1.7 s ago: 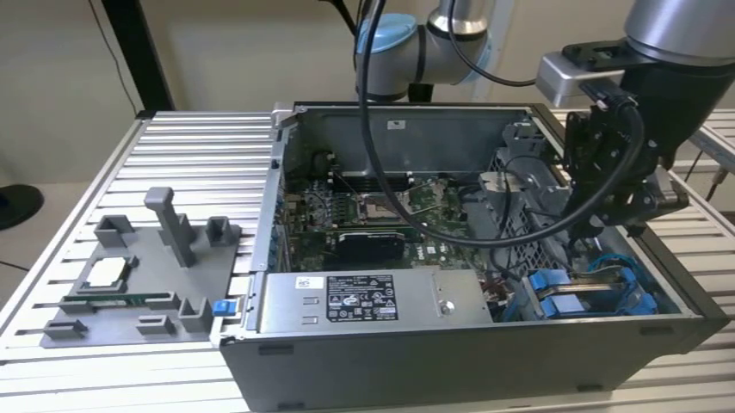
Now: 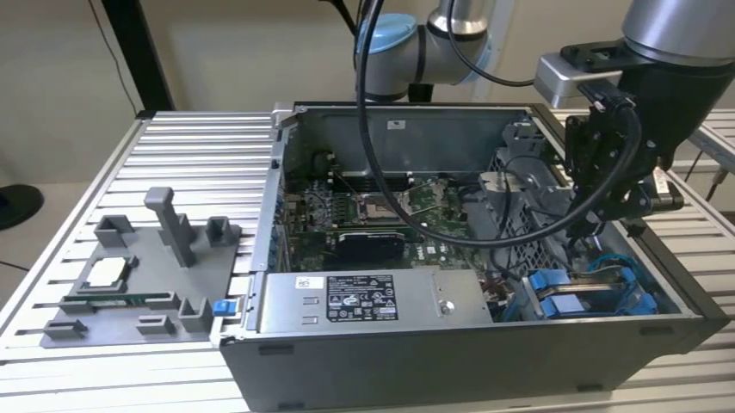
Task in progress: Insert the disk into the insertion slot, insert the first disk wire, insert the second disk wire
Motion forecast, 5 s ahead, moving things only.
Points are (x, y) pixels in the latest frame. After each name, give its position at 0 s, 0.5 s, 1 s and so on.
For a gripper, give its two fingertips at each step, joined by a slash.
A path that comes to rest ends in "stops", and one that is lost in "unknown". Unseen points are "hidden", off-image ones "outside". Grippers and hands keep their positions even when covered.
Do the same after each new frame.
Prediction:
gripper: (576, 225)/(576, 225) (576, 226)/(576, 226) (571, 228)/(571, 228) (567, 230)/(567, 230) (571, 237)/(571, 237) (581, 247)/(581, 247) (593, 255)/(593, 255) (605, 262)/(605, 262) (609, 266)/(609, 266) stops

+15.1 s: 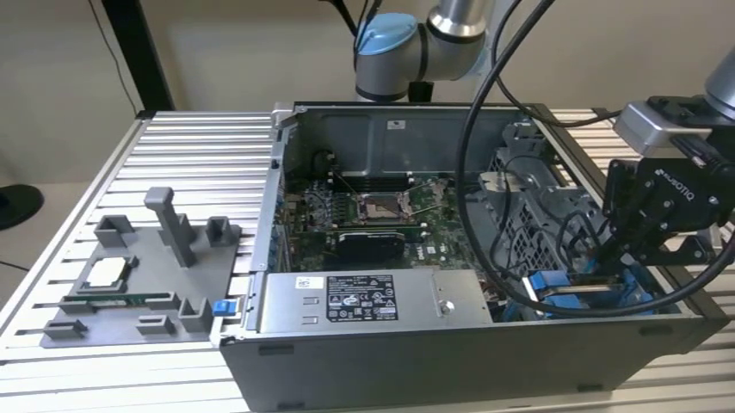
gripper: (604, 264)/(604, 264) (603, 265)/(603, 265) (602, 265)/(602, 265) (600, 268)/(600, 268) (598, 271)/(598, 271) (589, 228)/(634, 293) (598, 214)/(648, 280) (606, 201)/(659, 268) stops

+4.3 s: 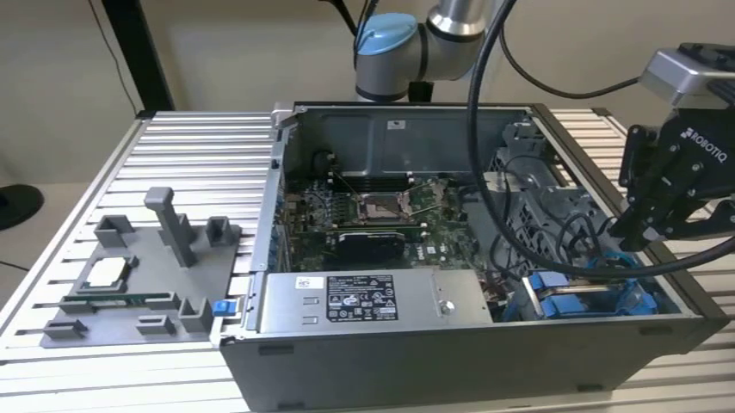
gripper: (606, 201)/(660, 267) (606, 201)/(660, 267) (607, 199)/(661, 266) (611, 194)/(666, 261) (612, 192)/(668, 258) (612, 192)/(668, 258) (614, 191)/(671, 258) (621, 191)/(679, 257) (628, 191)/(687, 257) (634, 190)/(693, 256) (634, 190)/(694, 256)

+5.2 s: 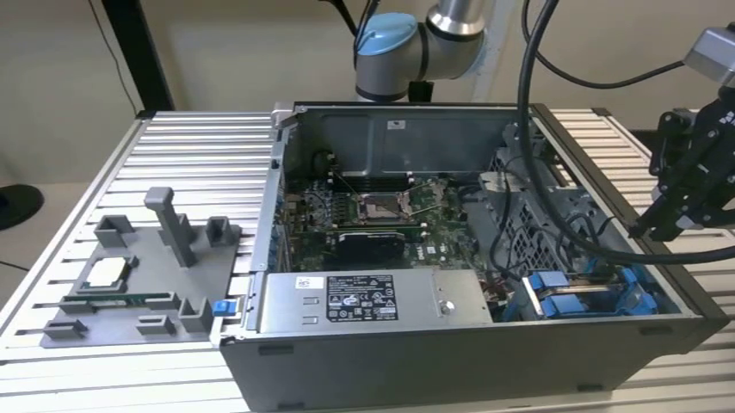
gripper: (635, 190)/(694, 256) (634, 190)/(693, 256) (631, 188)/(688, 253) (629, 185)/(685, 250) (630, 183)/(685, 247) (627, 186)/(681, 250) (624, 189)/(676, 253) (622, 190)/(674, 254) (637, 228)/(637, 228) stops

